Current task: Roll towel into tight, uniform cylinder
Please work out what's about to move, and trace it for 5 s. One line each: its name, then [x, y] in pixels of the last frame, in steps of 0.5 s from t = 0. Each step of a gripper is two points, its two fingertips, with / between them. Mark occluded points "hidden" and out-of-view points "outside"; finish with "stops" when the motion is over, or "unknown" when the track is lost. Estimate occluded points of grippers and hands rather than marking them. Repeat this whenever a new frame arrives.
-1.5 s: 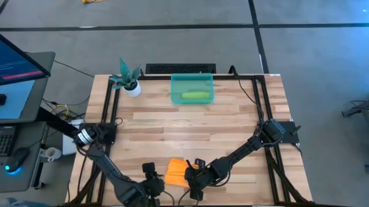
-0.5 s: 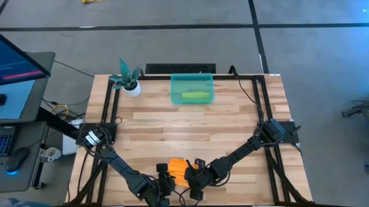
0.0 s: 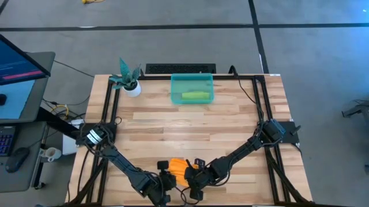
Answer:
orange towel: [182, 172] [182, 172] [182, 171] [182, 171] [182, 171] [182, 170] [182, 170] [182, 171] [182, 172] [182, 173] [182, 182]
robot's left gripper: [175, 176]/[176, 179] [174, 176]/[175, 178] [174, 176]/[174, 177] [174, 176]/[174, 177] [174, 176]/[174, 177] [174, 176]/[174, 178] [174, 174]/[175, 178] [172, 174]/[172, 181] [172, 182]/[171, 188] [170, 172]/[170, 178] [164, 193]/[164, 194]
robot's right gripper: [191, 183]/[191, 182] [191, 185]/[192, 182] [197, 185]/[197, 181] [198, 193]/[198, 189] [191, 190]/[189, 181] [191, 182]/[191, 173] [192, 180]/[192, 178] [193, 182]/[193, 181] [193, 183]/[193, 182] [193, 185]/[193, 183] [195, 199]/[194, 198]

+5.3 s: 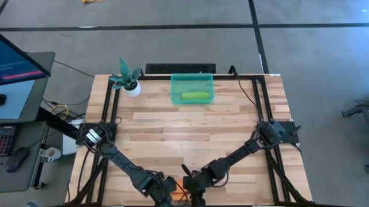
robot's left gripper: [163, 199]/[164, 200] [165, 199]/[165, 200] [166, 196]/[166, 199] [160, 191]/[160, 197] [172, 202]/outside [176, 191]/[176, 198] [175, 197]/[175, 204] [175, 191]/[174, 196] [172, 187]/[172, 191] stops
robot's right gripper: [195, 202]/[195, 201] [193, 194]/[193, 193] [193, 190]/[193, 190] [194, 189]/[194, 188] [193, 189]/[194, 188] [193, 189]/[194, 188] [193, 190]/[194, 189] [193, 190]/[194, 189] [193, 190]/[194, 189] [192, 193]/[194, 187] [204, 185]/[206, 178]

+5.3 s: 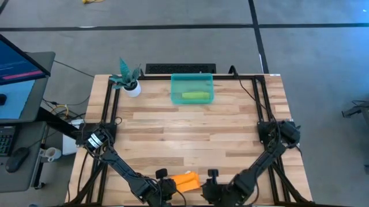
robot's left gripper: [173, 185]/[173, 189] [173, 186]/[174, 190] [173, 186]/[174, 190] [176, 180]/[177, 184] [175, 179]/[176, 183] [174, 182]/[174, 186] [174, 182]/[175, 189] [176, 179]/[176, 187] [172, 179]/[173, 185] [170, 187]/[170, 190] [165, 179]/[165, 187]
robot's right gripper: [200, 194]/[200, 185] [194, 197]/[192, 188] [194, 190]/[192, 182] [197, 188]/[196, 183] [197, 185]/[197, 184] [197, 185]/[196, 184] [196, 185]/[196, 184] [196, 185]/[196, 184] [197, 186]/[197, 185] [198, 192]/[198, 191] [199, 193]/[199, 191]

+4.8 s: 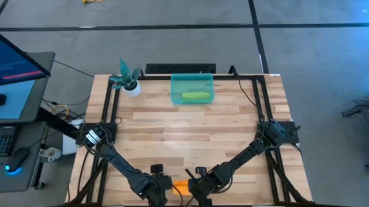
orange towel: [185, 187] [185, 187] [185, 187] [186, 187] [186, 186] [187, 184] [188, 183] stops
robot's left gripper: [165, 182]/[165, 189] [172, 189]/[171, 197] [177, 193]/[175, 201] [176, 184]/[175, 192] [173, 183]/[173, 190] [172, 182]/[171, 189] [177, 190]/[176, 197] [176, 181]/[176, 189] stops
robot's right gripper: [199, 193]/[199, 191] [197, 191]/[197, 189] [196, 190]/[196, 189] [197, 192]/[197, 190] [197, 191]/[197, 190] [194, 186]/[195, 185] [194, 186]/[194, 185] [193, 186]/[194, 185] [193, 188]/[194, 184] [196, 183]/[198, 176] [193, 192]/[193, 183]

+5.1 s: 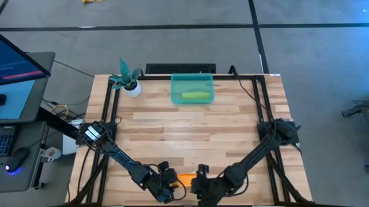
robot's left gripper: [174, 180]/[175, 187] [174, 180]/[176, 187] [177, 178]/[178, 185] [177, 178]/[178, 186] [185, 184]/[185, 192] [184, 181]/[184, 184] stops
robot's right gripper: [191, 191]/[192, 182] [190, 182]/[190, 181] [196, 181]/[196, 181] [195, 178]/[195, 178] [195, 178]/[195, 178] [196, 180]/[196, 179] [195, 181]/[196, 178] [208, 170]/[209, 166] [208, 176]/[210, 172] [200, 171]/[203, 166] [212, 163]/[215, 158]

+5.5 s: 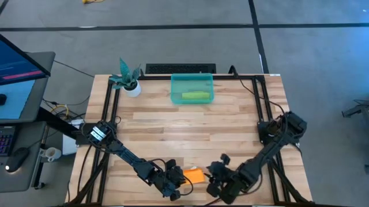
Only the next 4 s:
robot's left gripper: [182, 180]/[183, 182] [182, 179]/[183, 183] [182, 179]/[183, 183] [182, 180]/[183, 184] [172, 176]/[173, 181] [168, 169]/[168, 176] [167, 154]/[168, 163] [177, 167]/[176, 176] [176, 165]/[176, 174]
robot's right gripper: [204, 173]/[207, 167] [194, 173]/[196, 163] [196, 177]/[197, 167] [198, 179]/[199, 171] [198, 177]/[198, 175] stops

